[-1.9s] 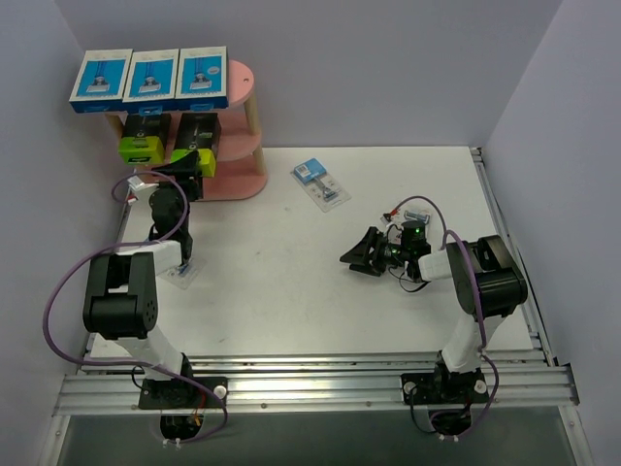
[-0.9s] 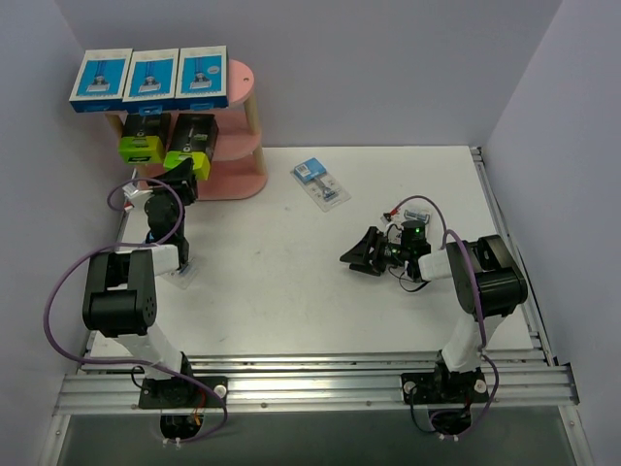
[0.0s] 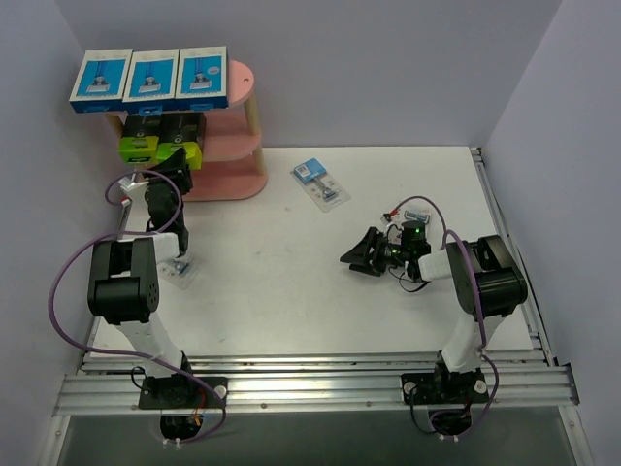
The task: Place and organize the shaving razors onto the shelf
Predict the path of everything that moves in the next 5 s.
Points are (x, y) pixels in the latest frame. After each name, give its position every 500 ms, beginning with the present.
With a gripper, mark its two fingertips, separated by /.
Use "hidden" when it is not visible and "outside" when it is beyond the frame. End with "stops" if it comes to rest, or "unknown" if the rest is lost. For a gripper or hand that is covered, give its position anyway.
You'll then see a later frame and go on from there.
robot's left gripper: (184, 159)/(180, 149) (184, 156)/(181, 146) (185, 155)/(181, 145) (184, 158)/(179, 142) (185, 161)/(179, 138) (183, 161)/(179, 138) (181, 167)/(179, 144) (172, 174)/(175, 151) (155, 170)/(176, 154) (167, 158)/(197, 155) (184, 143)/(216, 149)

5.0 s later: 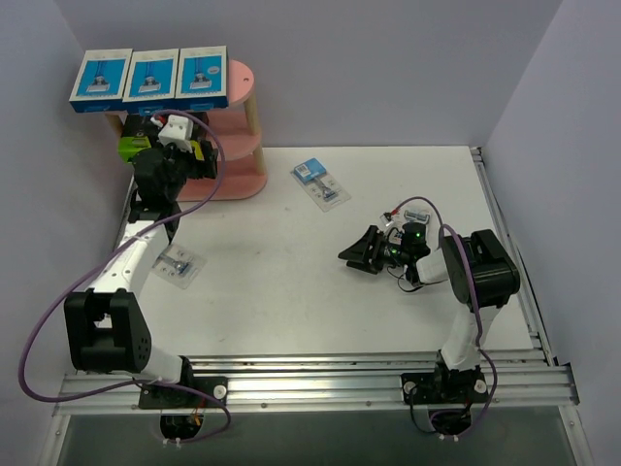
robot's left gripper: (184, 143)/(216, 149) (180, 147)/(212, 154) (173, 145)/(207, 151) (170, 144)/(204, 149) (168, 144)/(198, 147) (171, 145)/(197, 147) (170, 143)/(196, 144) (166, 143)/(199, 143) (163, 142)/(198, 142) (167, 163)/(204, 163) (179, 196)/(214, 194)

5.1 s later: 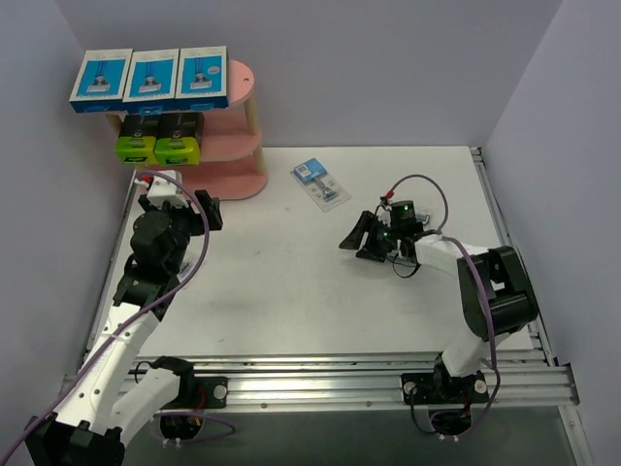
blue razor blister pack: (320, 184) (320, 184) (320, 184) (319, 184) (317, 186) (314, 201) (294, 245) (267, 284) (267, 283) (269, 282) (277, 275)
robot's left gripper: (181, 200)/(216, 198) (198, 215)/(232, 212) (199, 215)/(235, 216) (197, 216)/(233, 217) (200, 217)/(235, 219) (200, 217)/(236, 220) (199, 217)/(234, 219) (198, 218)/(234, 221) (186, 219)/(223, 220) stops
robot's right gripper: (341, 245)/(356, 254) (362, 201)/(384, 210) (363, 185)/(380, 190) (325, 176)/(341, 178) (317, 187)/(334, 187) (315, 203)/(324, 202) (293, 254)/(302, 253) (260, 284)/(282, 284) (252, 278)/(271, 276) (267, 281)/(271, 280) (284, 274)/(290, 275)

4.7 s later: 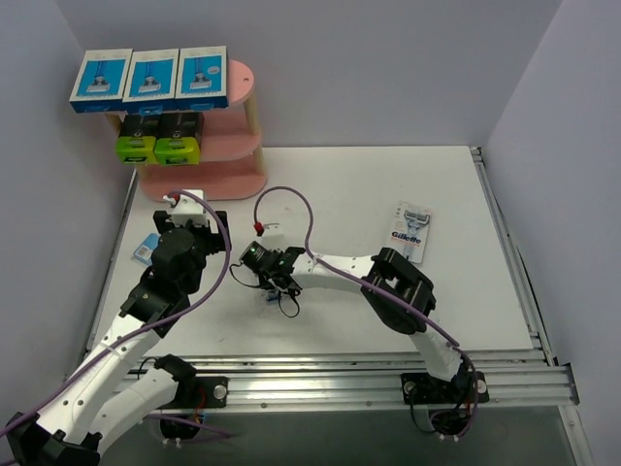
blue razor blister pack: (271, 281) (282, 269) (288, 253) (294, 225) (301, 202) (298, 196) (286, 197) (278, 202) (277, 203) (277, 206) (259, 215)
robot's left gripper: (185, 218)/(222, 219) (185, 218)/(222, 219) (194, 219)/(230, 221) (228, 217)/(260, 229) (256, 224)/(284, 240) (259, 229)/(284, 238) (267, 227)/(288, 234) (266, 230)/(276, 232) (265, 233)/(272, 234) (267, 237)/(267, 237) (256, 242)/(256, 242)
robot's right gripper: (268, 280)/(274, 279) (283, 263)/(288, 265) (288, 252)/(293, 255) (294, 221)/(296, 224) (306, 196)/(308, 200) (300, 190)/(301, 194) (287, 199)/(288, 203) (278, 204)/(280, 209) (277, 205)/(279, 209) (278, 207)/(280, 211) (279, 212)/(282, 221)

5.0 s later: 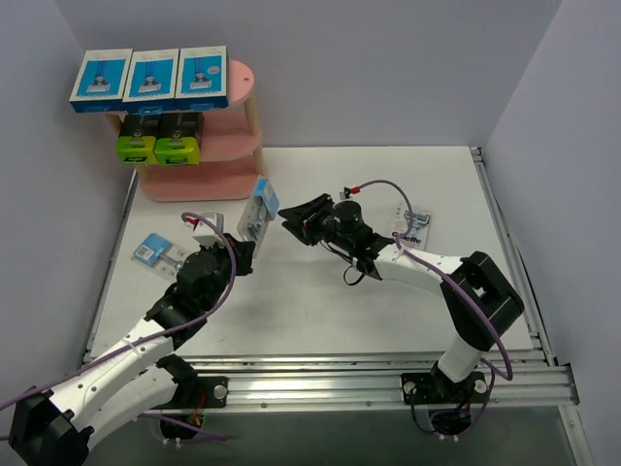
blue razor blister pack: (257, 216) (232, 229) (201, 234) (178, 226) (164, 214) (157, 199) (158, 190) (158, 185) (160, 184) (161, 183) (165, 189)
white Gillette razor pack: (408, 232) (408, 232) (408, 232) (408, 232) (408, 227) (408, 222) (409, 218) (411, 216) stops
robot's left gripper: (253, 241)/(253, 241) (232, 255)/(232, 255) (201, 256)/(201, 256) (181, 240)/(181, 240) (165, 232)/(165, 232) (158, 214)/(158, 214) (159, 206)/(159, 206) (159, 202)/(159, 202) (159, 201)/(159, 199) (160, 203)/(160, 199) (163, 218)/(165, 201)
robot's right gripper: (280, 212)/(284, 221) (291, 216)/(296, 230) (321, 226)/(324, 240) (341, 237)/(342, 249) (346, 241)/(346, 253) (346, 237)/(347, 249) (345, 234)/(348, 245) stops

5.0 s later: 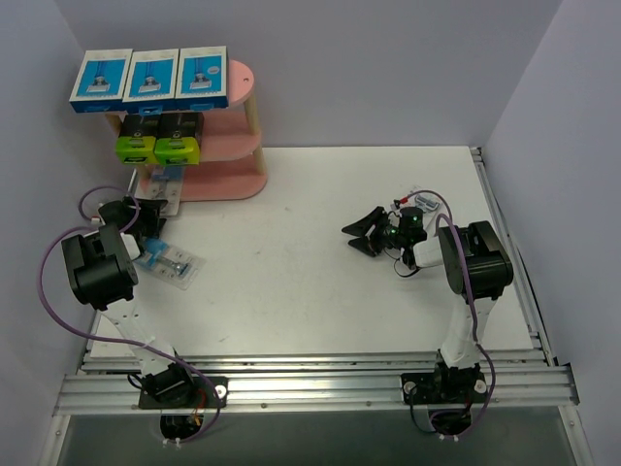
robot's left gripper: (163, 219)/(165, 201) (164, 220)/(166, 201) (167, 214)/(169, 198) (167, 210)/(169, 195) (167, 204)/(168, 189) (167, 203)/(169, 188) (167, 209)/(172, 186) (169, 221)/(174, 197) (181, 226)/(190, 203) (223, 218)/(250, 214) (236, 225)/(266, 235)
robot's right gripper: (344, 230)/(349, 241) (344, 231)/(350, 243) (344, 232)/(350, 243) (344, 231)/(350, 242) (344, 231)/(350, 242) (345, 230)/(351, 241) (346, 231)/(352, 243) (347, 234)/(355, 245) (326, 242)/(340, 252) (359, 218)/(378, 227) (432, 227)/(447, 242)

